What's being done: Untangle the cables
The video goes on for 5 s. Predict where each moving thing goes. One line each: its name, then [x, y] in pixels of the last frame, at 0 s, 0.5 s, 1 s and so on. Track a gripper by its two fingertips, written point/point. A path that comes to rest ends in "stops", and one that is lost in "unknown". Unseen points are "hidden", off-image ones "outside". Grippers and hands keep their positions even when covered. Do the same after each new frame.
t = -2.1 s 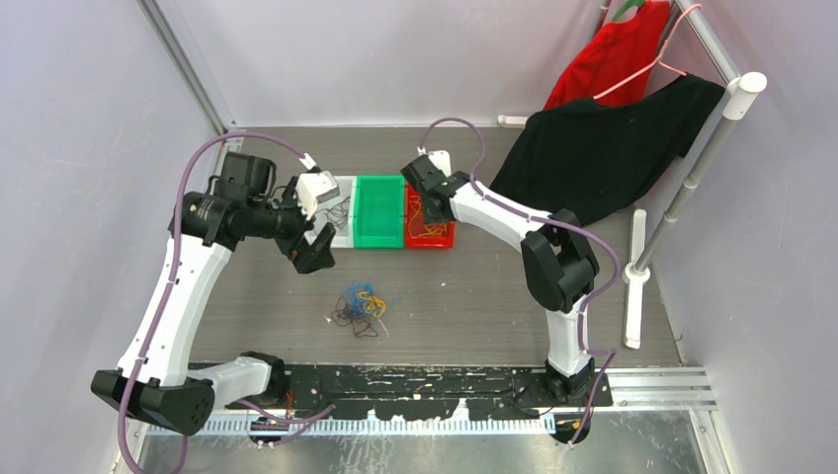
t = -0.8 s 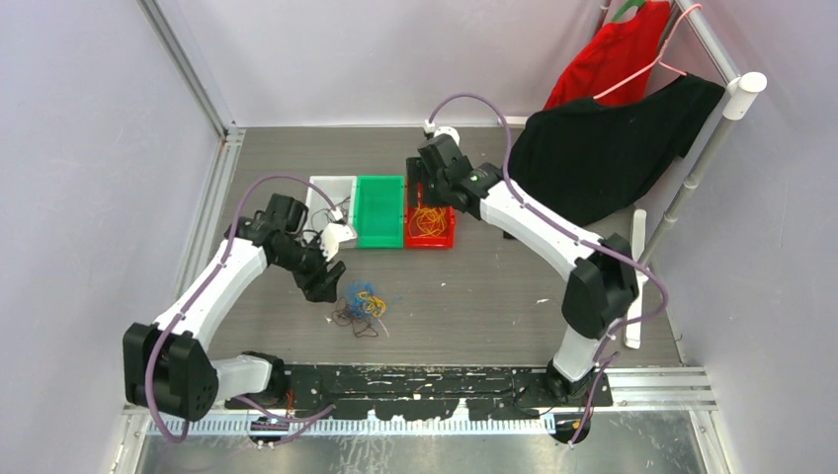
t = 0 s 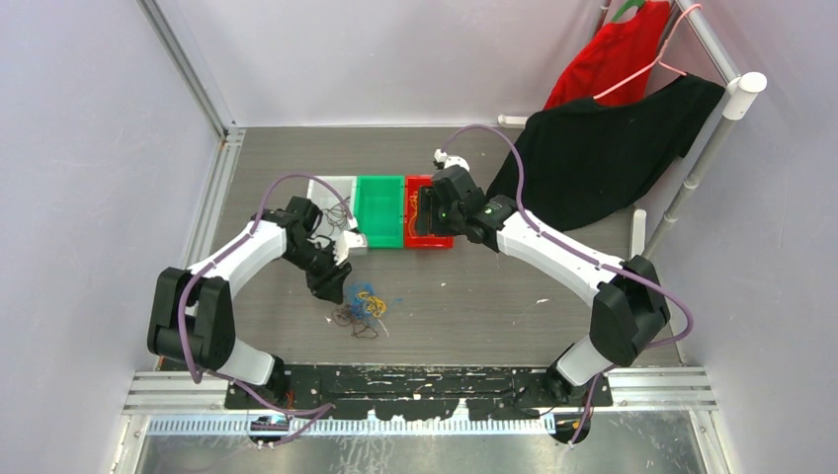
brown cable: [354, 318] [354, 318] [354, 318] [353, 317] [342, 299] [328, 273] [331, 276] [334, 272] [342, 262] [343, 240] [338, 206]
brown cable: [360, 309] [360, 309] [360, 309] [360, 309] [358, 300] [334, 284] [347, 289] [342, 286] [351, 280] [361, 278] [372, 279]
yellow cable: [373, 305] [373, 305] [373, 305] [373, 305] [372, 305] [337, 296] [356, 299] [349, 298] [358, 294] [366, 293] [371, 296]
blue cable: [360, 297] [360, 297] [360, 297] [360, 297] [359, 295] [334, 286] [348, 290] [344, 287] [354, 284] [363, 283] [370, 283]
robot's left gripper: [340, 291]/[343, 301] [340, 286]/[343, 297] [338, 292]/[341, 303] [340, 297]/[343, 304] [334, 271]/[335, 272] [330, 250]/[330, 251] [333, 251]/[334, 252] [337, 249]/[337, 250] [341, 236]/[342, 236] [336, 209]/[336, 210] [317, 174]/[318, 175]
robot's right gripper: [416, 226]/[439, 225] [418, 228]/[436, 228] [419, 228]/[435, 227] [424, 230]/[432, 230] [398, 234]/[423, 232] [345, 257]/[370, 241] [332, 263]/[353, 245] [331, 266]/[350, 250] [327, 259]/[348, 244] [354, 283]/[375, 272] [364, 289]/[385, 280]

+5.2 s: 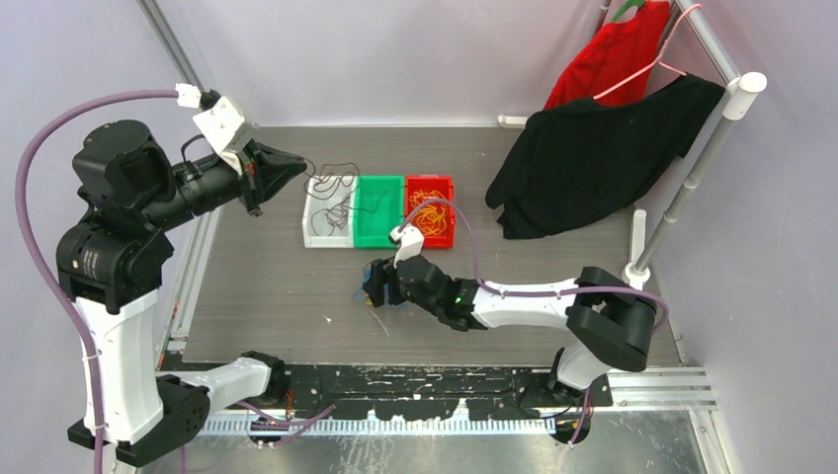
brown cable: [335, 191] [327, 203] [329, 203] [331, 205] [333, 213] [333, 215] [333, 215] hidden hidden hidden hidden
robot's left gripper: [306, 159]/[307, 160] [312, 179]/[313, 179] [312, 168]/[313, 168] [324, 179]/[325, 179] [332, 196]/[332, 197] [331, 206]/[333, 208] [321, 181]/[341, 197] [353, 252]/[366, 270] [370, 264]/[375, 272] [368, 262]/[372, 268] [362, 251]/[370, 260]
robot's right gripper: [365, 285]/[389, 276] [375, 260]/[404, 252] [390, 257]/[420, 250] [394, 252]/[424, 247] [397, 247]/[427, 244] [399, 246]/[429, 243] [401, 246]/[431, 243] [411, 246]/[438, 245] [417, 247]/[440, 248] stops

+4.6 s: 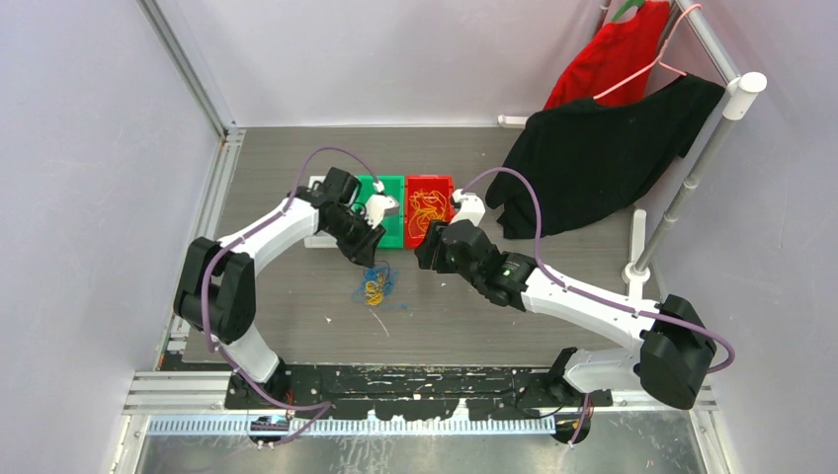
brown cable: [377, 278] [377, 278] [378, 276] [376, 268] [370, 257] [368, 252] [365, 238] [363, 231] [364, 237] [358, 212] [354, 191]
yellow cable: [375, 293] [375, 293] [375, 293] [373, 292] [366, 281] [361, 291] [363, 292] [374, 294] [377, 301] [385, 301] [390, 302]
blue cable: [376, 280] [376, 280] [376, 280] [375, 277] [370, 272] [363, 285] [359, 282] [363, 284] [367, 304] [373, 309] [374, 311]
robot's left gripper: [367, 257]/[372, 264] [363, 255]/[371, 264] [369, 264]/[370, 265] [369, 255]/[370, 256] [363, 245]/[364, 245] [364, 254]/[364, 255] [359, 212]/[360, 213] [356, 214]/[356, 215] [358, 225]/[359, 226] [350, 194]/[350, 195] [329, 149]/[330, 150]
robot's right gripper: [417, 250]/[437, 250] [417, 250]/[438, 250] [417, 250]/[437, 250] [415, 250]/[437, 251] [374, 253]/[401, 242] [354, 249]/[381, 239] [373, 273]/[400, 266] [377, 270]/[407, 255] [341, 257]/[361, 234] [351, 271]/[365, 260] [367, 285]/[384, 276]

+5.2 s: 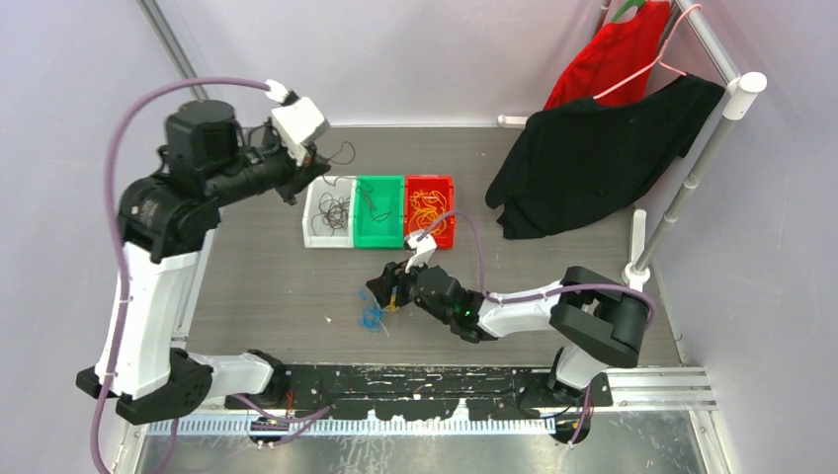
brown cable: [354, 187] [333, 204] [329, 202] [333, 206] [333, 210] [333, 210] hidden hidden [334, 204] stops
robot's left gripper: [330, 163]/[330, 164] [327, 180]/[327, 181] [315, 169]/[316, 170] [330, 192]/[331, 193] [335, 211]/[337, 212] [319, 177]/[345, 201] [344, 250]/[358, 267] [363, 286]/[369, 297] [366, 297]/[366, 298] [364, 292]/[364, 292] [363, 290]/[364, 291]
robot's right gripper: [368, 282]/[387, 273] [376, 266]/[401, 257] [385, 263]/[411, 254] [390, 262]/[416, 254] [391, 260]/[420, 252] [397, 255]/[429, 247] [411, 253]/[442, 247] [413, 261]/[439, 257] [399, 279]/[417, 277] [381, 287]/[392, 286] [385, 293]/[390, 292]

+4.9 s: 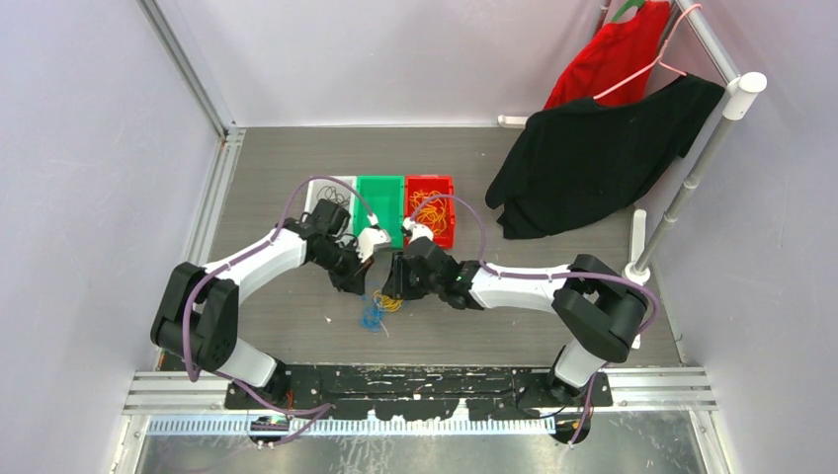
yellow cable: [389, 301] [386, 302] [391, 291] [389, 289] [370, 287] [362, 292] [359, 291] [357, 285] [351, 253] stops
blue cable: [373, 313] [373, 313] [381, 300] [382, 300] [355, 296] [352, 304] [351, 305] [350, 303] [353, 285] [357, 284] [350, 280]
robot's left gripper: [363, 291]/[363, 291] [363, 293]/[363, 293] [357, 300]/[357, 300] [338, 244]/[352, 267] [349, 265]/[356, 280] [349, 258]/[352, 271] [349, 270]/[350, 284] [350, 268]/[350, 268] [349, 248]/[350, 249] [352, 250]/[352, 250] [353, 231]/[353, 232]
robot's right gripper: [384, 291]/[392, 290] [385, 294]/[385, 294] [388, 270]/[388, 270] [382, 269]/[382, 269] [357, 262]/[357, 262] [353, 272]/[353, 272] [346, 274]/[346, 274] [341, 266]/[350, 263] [357, 263]/[374, 254] [349, 255]/[366, 247] [348, 261]/[363, 254]

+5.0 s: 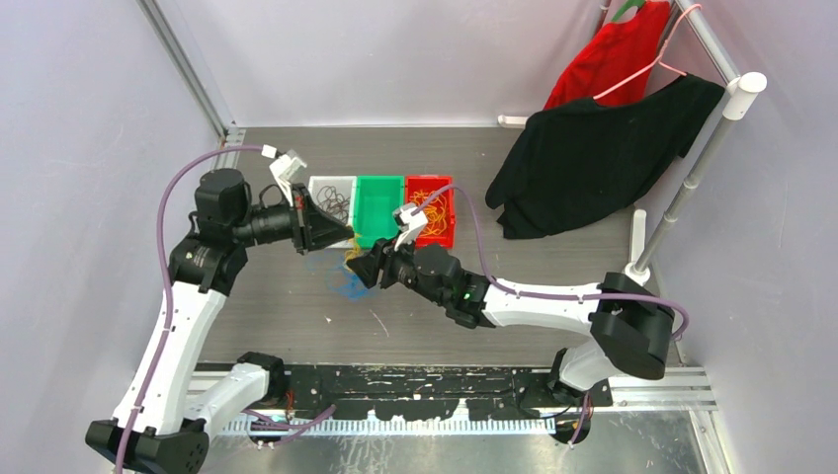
yellow cable: [354, 251] [353, 251] [347, 242] [339, 237] [341, 226] [340, 221] [317, 217] [297, 198] [300, 203] [306, 207] [310, 203]
blue cable: [350, 280] [357, 293] [361, 294] [351, 290] [370, 293] [367, 286] [357, 284] [343, 299] [338, 311] [341, 311] [348, 303]
robot's left gripper: [353, 230]/[353, 230] [343, 209]/[343, 210] [326, 188]/[326, 189] [314, 173]/[315, 175] [329, 191]/[329, 192] [324, 177]/[324, 178] [286, 136]/[286, 137] [251, 96]/[252, 98] [248, 100]/[249, 102] [280, 117]/[281, 119] [279, 121]/[280, 123]
robot's right gripper: [348, 262]/[363, 255] [371, 286]/[385, 280] [392, 292]/[407, 288] [396, 282]/[421, 272] [349, 247]/[375, 223] [338, 266]/[354, 252] [364, 293]/[377, 287] [378, 306]/[378, 306] [367, 294]/[393, 281] [341, 282]/[366, 255] [343, 276]/[348, 271]

